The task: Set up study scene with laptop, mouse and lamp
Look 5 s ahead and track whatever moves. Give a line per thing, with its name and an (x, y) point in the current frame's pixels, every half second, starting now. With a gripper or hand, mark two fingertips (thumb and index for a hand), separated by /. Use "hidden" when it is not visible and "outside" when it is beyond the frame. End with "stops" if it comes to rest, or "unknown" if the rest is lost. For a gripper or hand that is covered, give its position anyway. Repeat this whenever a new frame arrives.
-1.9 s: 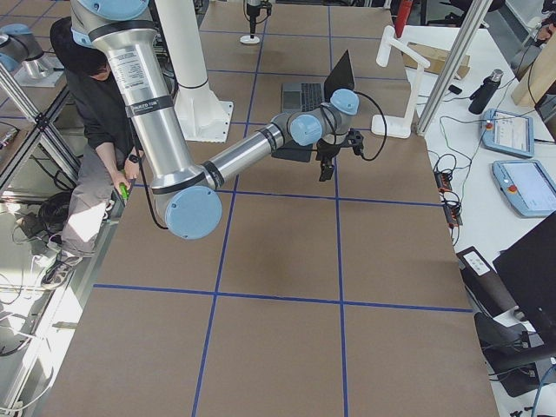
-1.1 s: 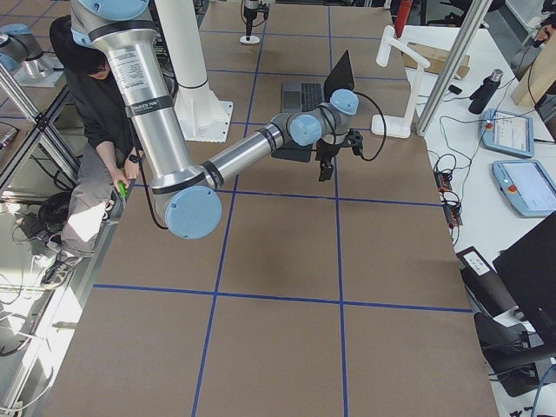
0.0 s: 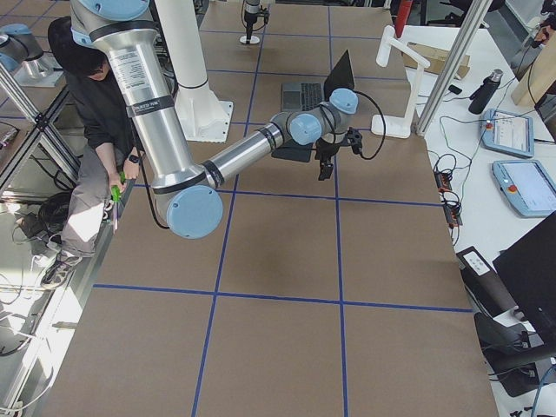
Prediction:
white computer mouse: (249, 40) (248, 40) (247, 40) (250, 50) (260, 67) (274, 87) (289, 108) hidden hidden hidden hidden
green-handled reacher tool: (116, 207) (116, 208) (116, 209) (111, 217) (107, 226) (103, 234) (100, 241) (100, 241) (104, 232) (110, 219) (115, 209)
robot's left gripper: (248, 34)/(247, 43) (247, 37)/(246, 43) (245, 38)/(244, 43) (246, 47)/(246, 52) (256, 64)/(257, 69) (269, 83)/(271, 89) (285, 106)/(287, 114) (296, 126)/(298, 135) (295, 132)/(295, 141) (291, 133)/(292, 142) (288, 135)/(288, 144)

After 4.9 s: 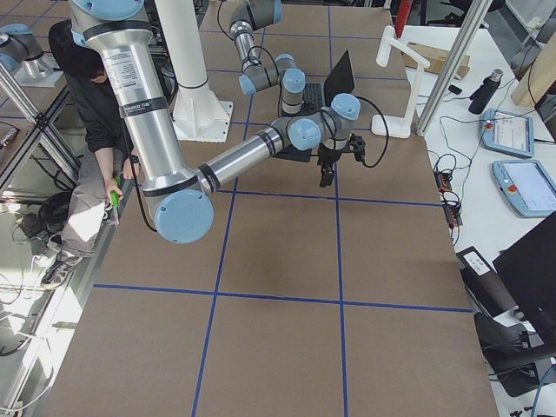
green-handled reacher tool: (116, 208) (111, 213) (108, 216) hidden hidden hidden (123, 188) stops
hand on the left: (121, 195)/(113, 202) (116, 198)/(108, 205) (112, 200)/(104, 207) (115, 195)/(108, 201) (118, 189)/(112, 194) (121, 184)/(116, 188) (127, 181)/(119, 188) (125, 178)/(117, 186) stops
robot's left gripper: (288, 134)/(288, 144) (288, 130)/(289, 145) (293, 113)/(295, 127) (287, 71)/(287, 82) (300, 41)/(299, 53) (316, 6)/(314, 16) outside outside outside stops
robot's right gripper: (320, 166)/(322, 186) (320, 165)/(322, 185) (321, 168)/(323, 188) (317, 194)/(320, 217) (313, 218)/(315, 243) (312, 232)/(312, 258) (308, 240)/(306, 267) (305, 245)/(302, 272) (301, 248)/(297, 276) (301, 253)/(296, 281) (304, 252)/(299, 281)

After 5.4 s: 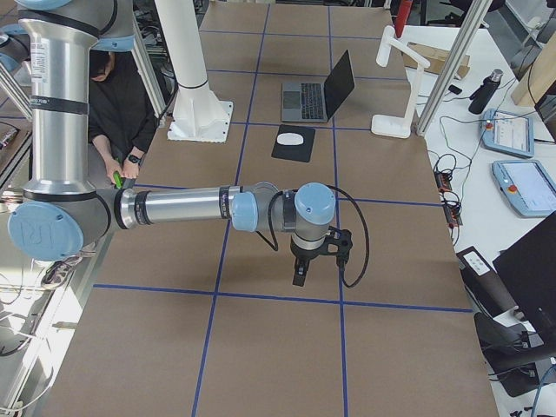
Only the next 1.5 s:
green-handled reacher tool: (119, 187) (116, 194) (113, 201) (109, 208)

